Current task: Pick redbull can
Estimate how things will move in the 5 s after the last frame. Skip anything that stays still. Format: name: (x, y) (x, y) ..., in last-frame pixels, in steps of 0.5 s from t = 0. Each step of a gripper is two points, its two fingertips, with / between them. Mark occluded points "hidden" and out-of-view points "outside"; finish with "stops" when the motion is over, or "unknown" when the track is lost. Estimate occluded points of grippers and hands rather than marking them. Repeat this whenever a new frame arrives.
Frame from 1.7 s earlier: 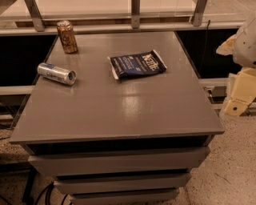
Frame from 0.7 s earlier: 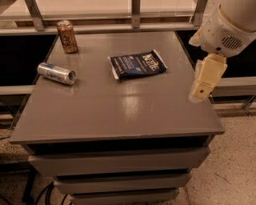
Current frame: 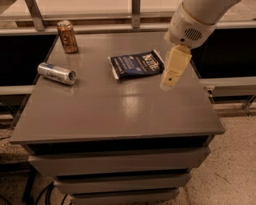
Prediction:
robot gripper: (165, 88)/(166, 37) (146, 83)/(151, 35) (132, 81)/(138, 34) (120, 81)/(127, 34) (110, 80)/(117, 34) (97, 80)/(106, 36) (80, 83)/(92, 40) (77, 82)/(90, 40) (70, 81)/(85, 40) (60, 80)/(77, 41) (49, 79)/(69, 42)

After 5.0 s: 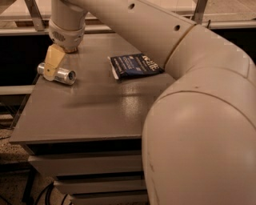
silver Red Bull can: (57, 74) (57, 74) (57, 74) (57, 74) (57, 74) (57, 74) (55, 75) (52, 78) (51, 79) (53, 78) (56, 74)
robot gripper: (49, 79)/(69, 42) (44, 81)/(66, 44) (39, 82)/(64, 46) (36, 84)/(63, 48) (36, 88)/(64, 52) (36, 91)/(66, 56) (41, 91)/(64, 64) (47, 89)/(61, 72) (50, 88)/(58, 75) (52, 87)/(60, 74) (54, 83)/(62, 70)

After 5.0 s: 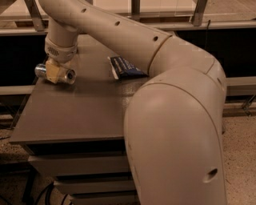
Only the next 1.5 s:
silver Red Bull can: (56, 74) (58, 67) (61, 58) (66, 48)
robot gripper: (54, 83)/(62, 70) (57, 76)/(65, 63) (61, 67)/(69, 54) (66, 57)/(73, 44)

